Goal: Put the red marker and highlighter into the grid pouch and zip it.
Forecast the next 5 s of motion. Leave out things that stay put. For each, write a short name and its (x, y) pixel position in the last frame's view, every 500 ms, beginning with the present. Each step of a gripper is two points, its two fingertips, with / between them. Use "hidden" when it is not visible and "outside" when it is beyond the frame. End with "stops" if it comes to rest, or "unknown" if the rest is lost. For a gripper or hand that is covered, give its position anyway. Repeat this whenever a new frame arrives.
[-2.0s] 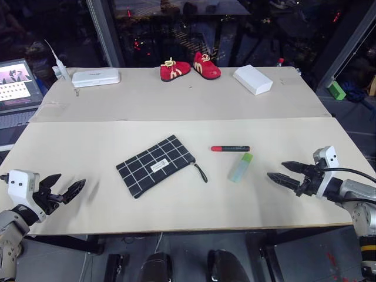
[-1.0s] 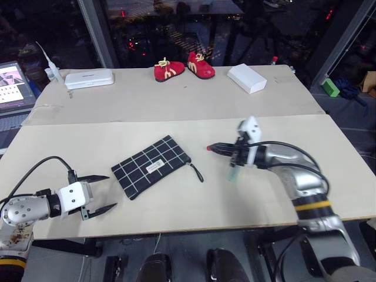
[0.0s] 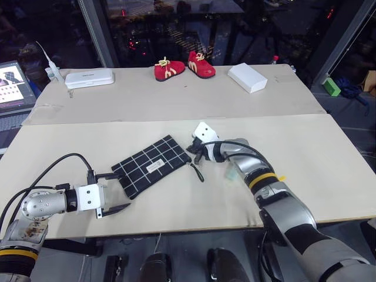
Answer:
black grid pouch: (152, 167) (150, 167) (153, 167) (156, 166) (159, 163) (161, 158) (162, 154) (164, 149) (164, 147) stops
left gripper: (125, 175)/(131, 204) (123, 175)/(130, 203) (134, 169)/(141, 196) (145, 163)/(152, 189) (149, 167)/(153, 183) (152, 173)/(153, 176) (153, 167)/(154, 170) (154, 161)/(156, 163) (155, 157)/(156, 159) stops
right gripper: (186, 149)/(189, 151) (177, 152)/(177, 155) (180, 153)/(179, 155) (183, 153)/(182, 156) (186, 152)/(185, 155) (189, 152)/(188, 155) (193, 144)/(189, 149) (198, 137)/(191, 143) (202, 133)/(193, 139) (205, 137)/(196, 143) (199, 138)/(197, 140)

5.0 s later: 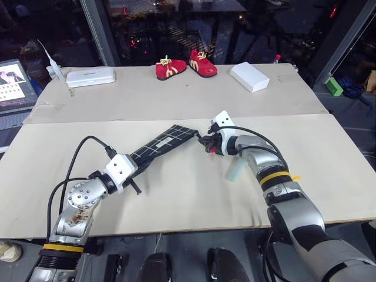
red marker: (228, 147) hidden (226, 139) hidden (226, 139) (227, 140) (227, 140) (227, 140) hidden hidden (226, 140)
green highlighter: (238, 167) (238, 167) (238, 167) (238, 167) (238, 167) (239, 167) (242, 166) (240, 161) (228, 151) (215, 140) (209, 135)
right gripper: (199, 138)/(197, 140) (185, 146)/(183, 149) (170, 156)/(168, 159) (175, 145)/(170, 160) (230, 141)/(213, 149) (248, 150)/(229, 154) (248, 160)/(233, 163) (246, 163)/(235, 167) (232, 149)/(225, 156) (218, 135)/(215, 146) (210, 128)/(209, 140)

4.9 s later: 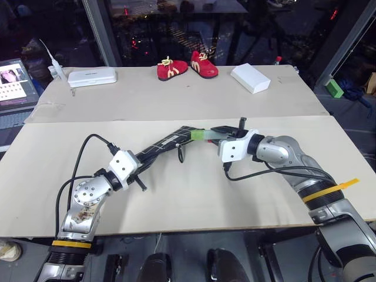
green highlighter: (209, 135) (206, 133) (211, 129) (196, 132) (183, 147) (185, 145) (187, 142) (186, 142) (184, 143) (185, 143) (187, 144)
right gripper: (210, 128)/(210, 140) (207, 127)/(207, 139) (213, 123)/(212, 135) (195, 125)/(195, 137) (179, 142)/(176, 151) (194, 135)/(190, 153) (209, 129)/(205, 156) (221, 126)/(213, 147) (223, 133)/(214, 151) (222, 137)/(215, 151) (220, 141)/(216, 149)

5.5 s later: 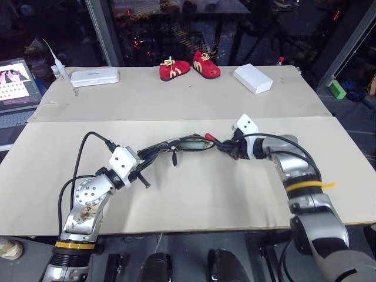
red marker: (222, 146) (226, 144) (220, 143) (199, 140) hidden hidden hidden hidden hidden hidden hidden
right gripper: (219, 145)/(217, 147) (222, 141)/(220, 145) (219, 141)/(217, 145) (187, 137)/(187, 142) (175, 145)/(175, 150) (175, 152)/(172, 159) (175, 158)/(168, 168) (181, 158)/(173, 167) (198, 150)/(192, 157) (214, 142)/(212, 146) (221, 143)/(213, 153)

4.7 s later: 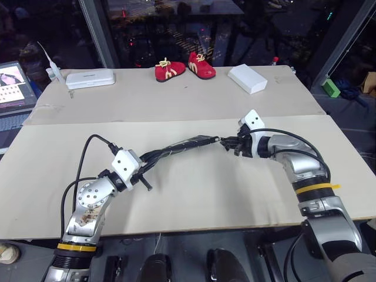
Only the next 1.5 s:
black grid pouch: (179, 147) (183, 149) (200, 163) (201, 167)
left gripper: (161, 152)/(162, 155) (164, 152)/(165, 155) (177, 155)/(178, 162) (168, 159)/(177, 183)
right gripper: (221, 139)/(220, 142) (227, 149)/(217, 162) (249, 166)/(242, 182) (259, 156)/(249, 169)

